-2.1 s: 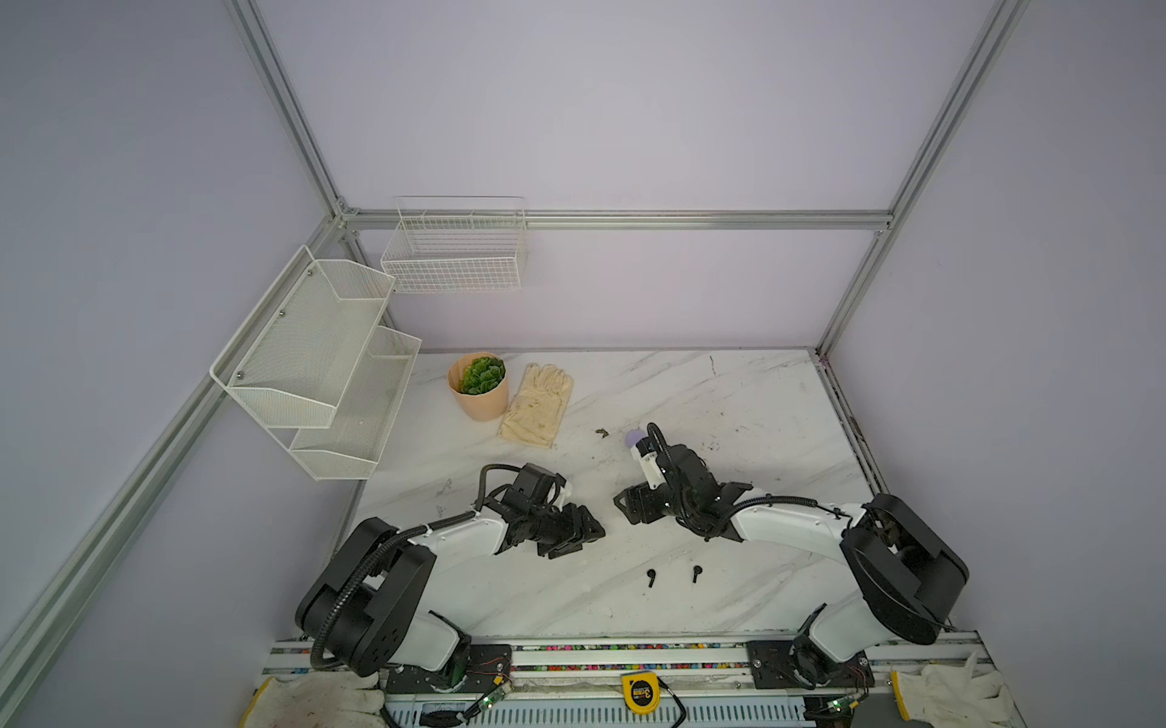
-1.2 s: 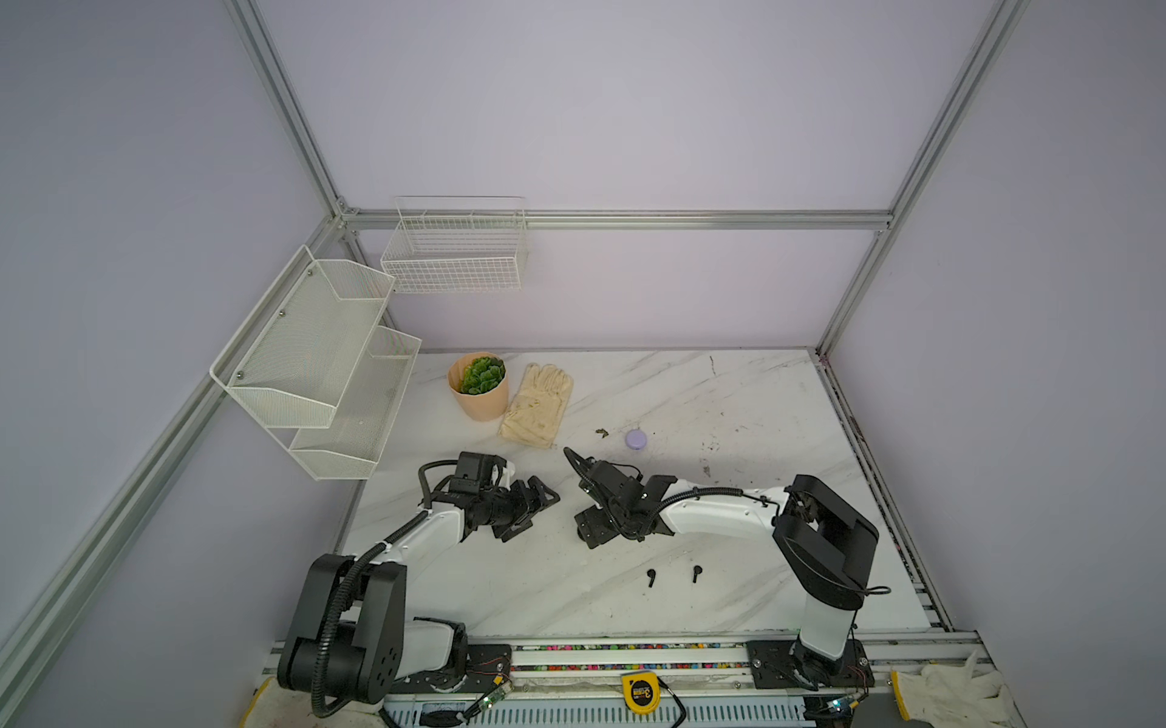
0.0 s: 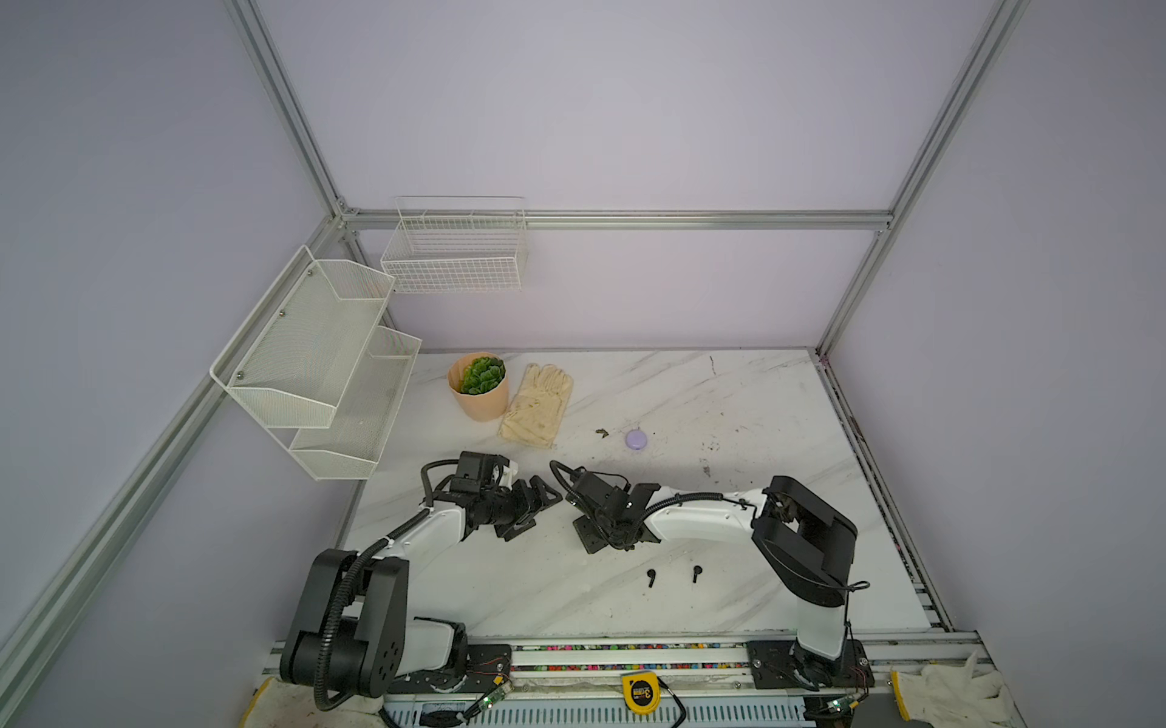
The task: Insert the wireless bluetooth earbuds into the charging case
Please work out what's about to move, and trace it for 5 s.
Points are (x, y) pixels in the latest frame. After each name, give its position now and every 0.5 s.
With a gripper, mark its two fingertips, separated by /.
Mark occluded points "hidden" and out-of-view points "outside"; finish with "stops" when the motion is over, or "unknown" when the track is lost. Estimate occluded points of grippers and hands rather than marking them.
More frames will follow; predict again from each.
black round charging case: hidden (603, 508) (602, 503) (603, 500) (604, 497) (605, 494) (606, 493) (607, 491) (609, 486) (610, 476) (609, 460)
robot's left gripper: (535, 522)/(561, 498) (542, 516)/(563, 494) (572, 503)/(587, 491) (590, 501)/(599, 494) (596, 498)/(602, 495) (597, 495)/(601, 493) (598, 493)/(603, 490) (598, 493)/(602, 491) (603, 488)/(606, 486) (603, 480)/(606, 479) (601, 462)/(603, 463)
robot's right gripper: (581, 534)/(601, 523) (595, 515)/(609, 498) (596, 514)/(606, 493) (596, 511)/(606, 489) (596, 509)/(606, 487) (597, 506)/(606, 484) (596, 504)/(607, 482) (596, 504)/(607, 482) (597, 498)/(614, 469) (634, 416)/(654, 401) (641, 442)/(646, 439)

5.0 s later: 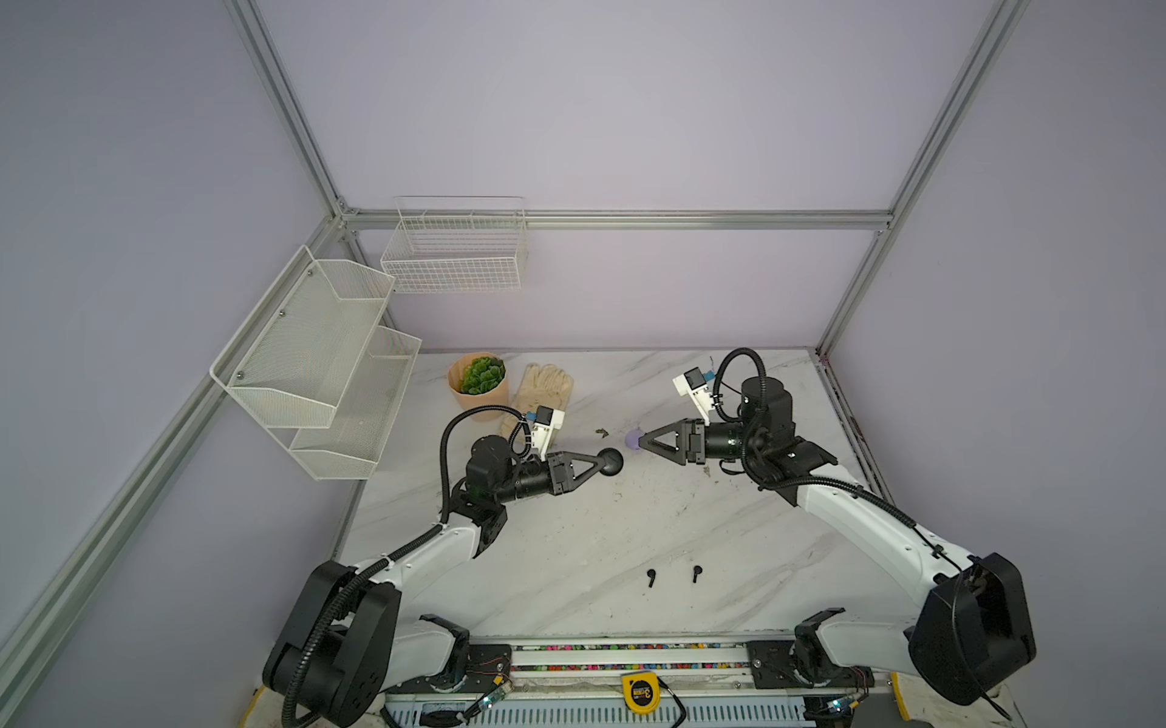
black round charging case: (609, 460) (610, 453) (610, 454) (609, 452) (609, 451) (608, 451) (607, 450) (606, 447) (604, 443) (603, 439) (597, 428)
robot's left gripper: (601, 462)/(603, 463) (602, 455)/(604, 456) (603, 455)/(605, 456) (603, 456)/(605, 456) (603, 453)/(606, 455) (603, 449)/(606, 451) (605, 450)/(608, 453) (606, 454)/(608, 455) (606, 450)/(607, 453) (601, 441)/(604, 445) (593, 428)/(598, 434)
robot's right gripper: (641, 442)/(646, 439) (631, 451)/(633, 450) (616, 450)/(617, 449) (614, 450)/(614, 450) (612, 446)/(612, 445) (611, 446)/(611, 445) (611, 447)/(611, 446) (610, 445)/(610, 444) (613, 408)/(621, 400) (639, 408)/(654, 382) (639, 419)/(650, 396)

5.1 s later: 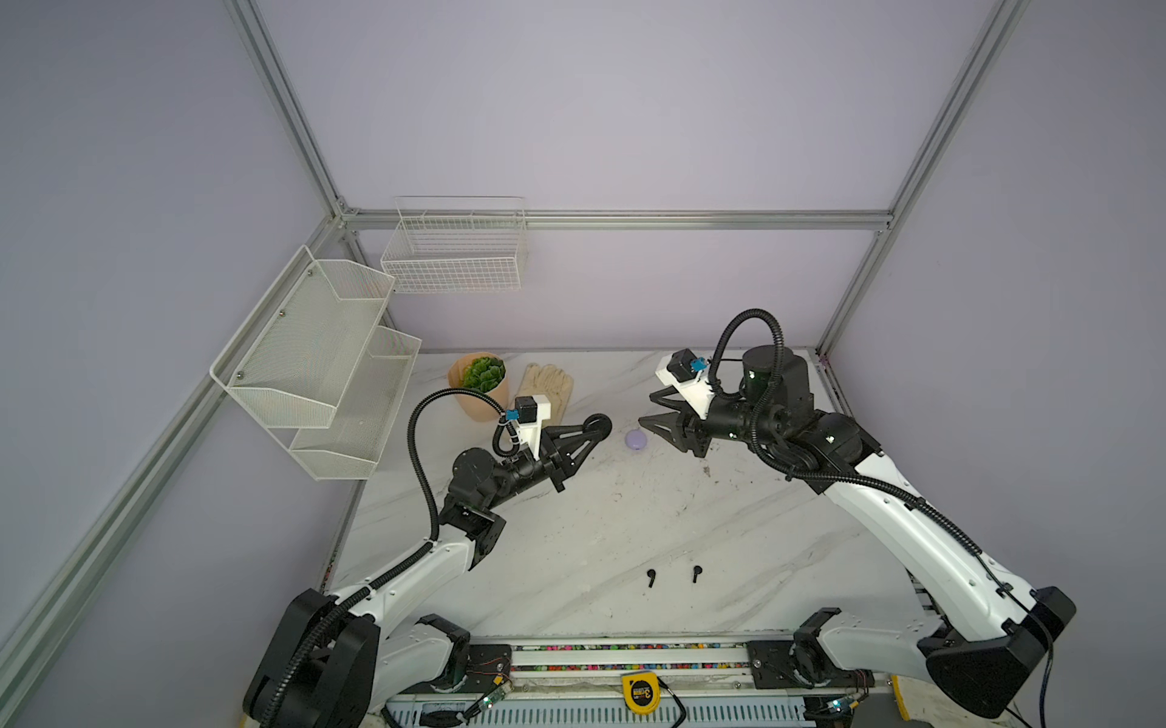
black round charging case: (596, 426) (605, 432) (610, 436) (611, 437) (612, 437) (614, 438) (616, 448) stops
robot's left gripper: (595, 428)/(599, 434) (609, 437)/(612, 445) (611, 441)/(614, 448) (612, 443)/(614, 450) (612, 443)/(614, 450) (613, 445)/(614, 452) (615, 448)/(616, 455) (611, 461)/(613, 469) stops
robot's right gripper: (639, 422)/(649, 400) (627, 439)/(637, 411) (617, 441)/(628, 413) (615, 442)/(627, 410) (618, 439)/(630, 409) (622, 432)/(637, 403) (667, 451)/(686, 445) (653, 554)/(671, 556) (646, 569)/(661, 573) stops

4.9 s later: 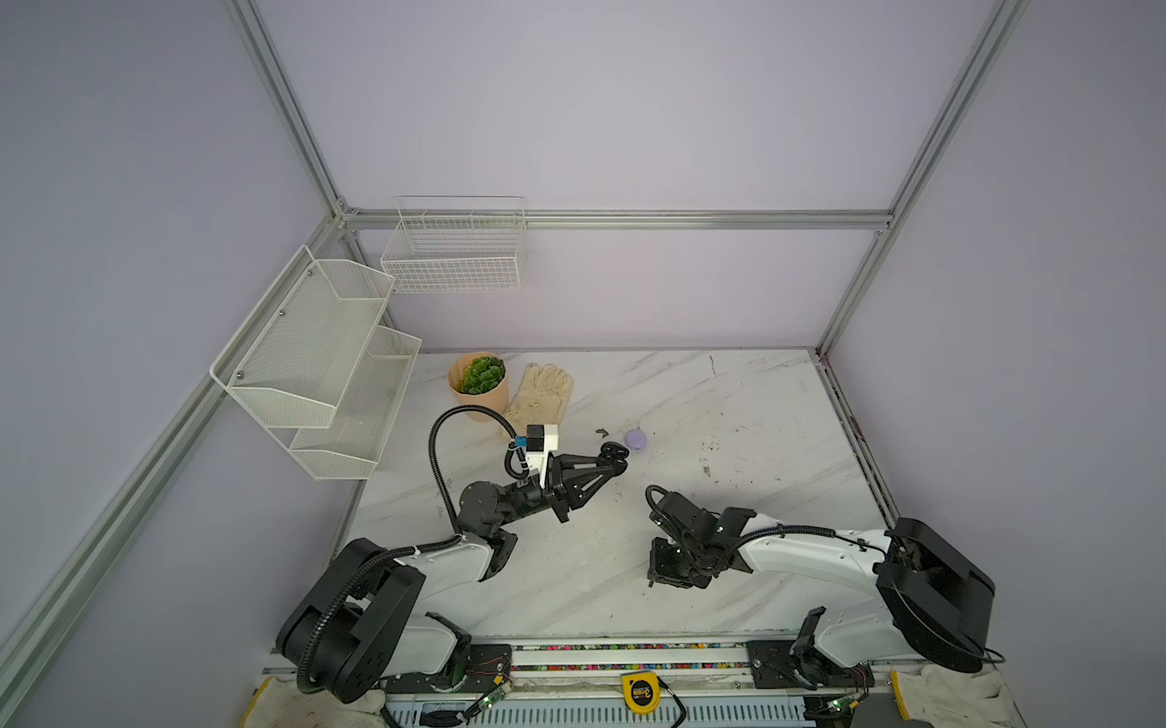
robot's right gripper: (649, 576)/(659, 578) (648, 573)/(656, 575) (650, 568)/(661, 569) (650, 569)/(659, 570) (649, 569)/(657, 569) (648, 567)/(653, 567) (648, 566)/(652, 566) (642, 565)/(658, 565) (645, 562)/(664, 554) (643, 576)/(664, 566) (649, 574)/(666, 565)

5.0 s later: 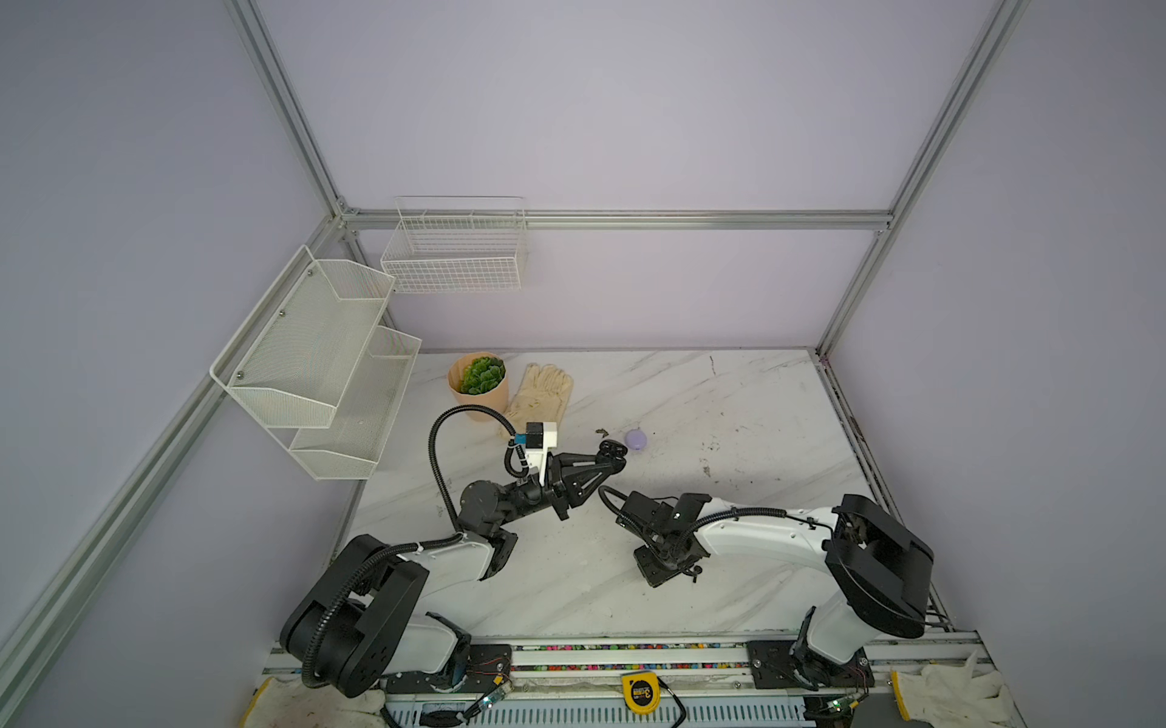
black round charging case: (612, 453) (612, 453) (612, 453) (612, 453) (612, 453) (610, 450) (612, 440) (620, 420) (623, 410) stops
robot's left gripper: (609, 460)/(611, 468) (609, 460)/(611, 467) (609, 460)/(611, 467) (609, 460)/(611, 467) (609, 460)/(611, 467) (607, 458)/(609, 465) (609, 448)/(611, 455) (618, 428)/(620, 434) (623, 406)/(627, 413) stops
robot's right gripper: (649, 574)/(666, 565) (646, 569)/(659, 563) (645, 568)/(656, 563) (646, 566)/(655, 563) (648, 566)/(656, 562) (659, 540)/(668, 538) (662, 446)/(672, 444) (667, 386)/(678, 383) (627, 387)/(637, 384) stops

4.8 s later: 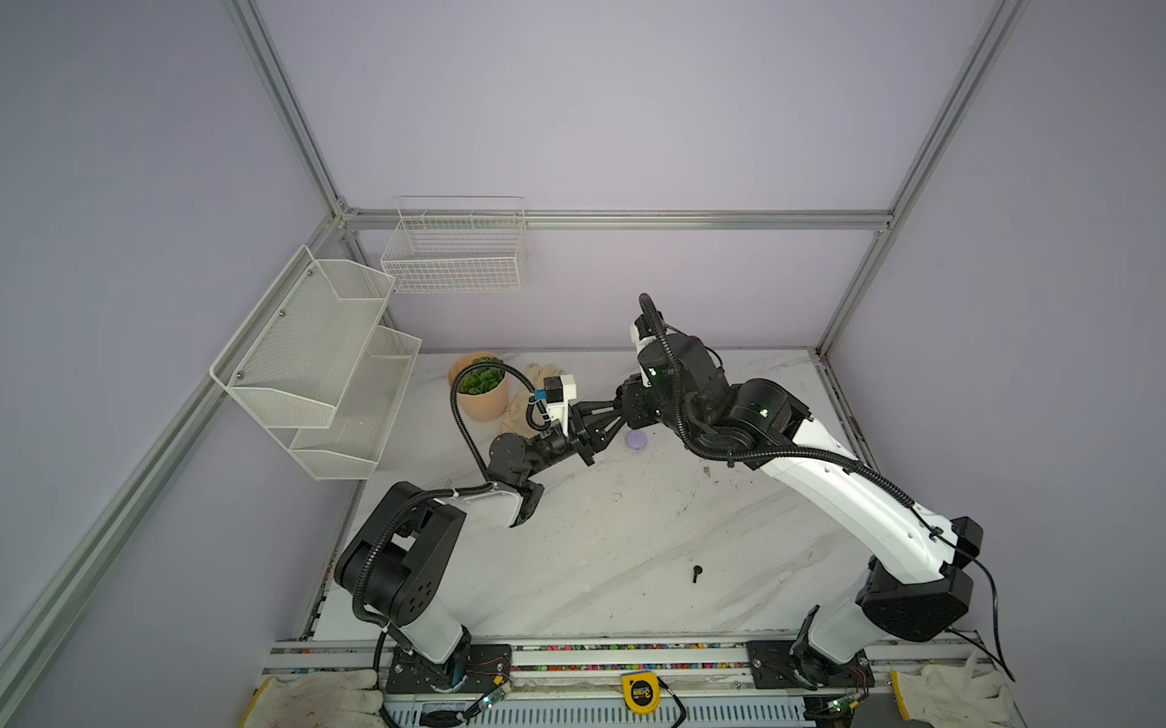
robot's right gripper: (627, 384)/(635, 382) (625, 384)/(633, 382) (621, 386)/(629, 384) (617, 390)/(629, 388) (615, 367)/(642, 361) (709, 472)/(733, 474) (694, 555)/(715, 561) (689, 560)/(709, 564) stops

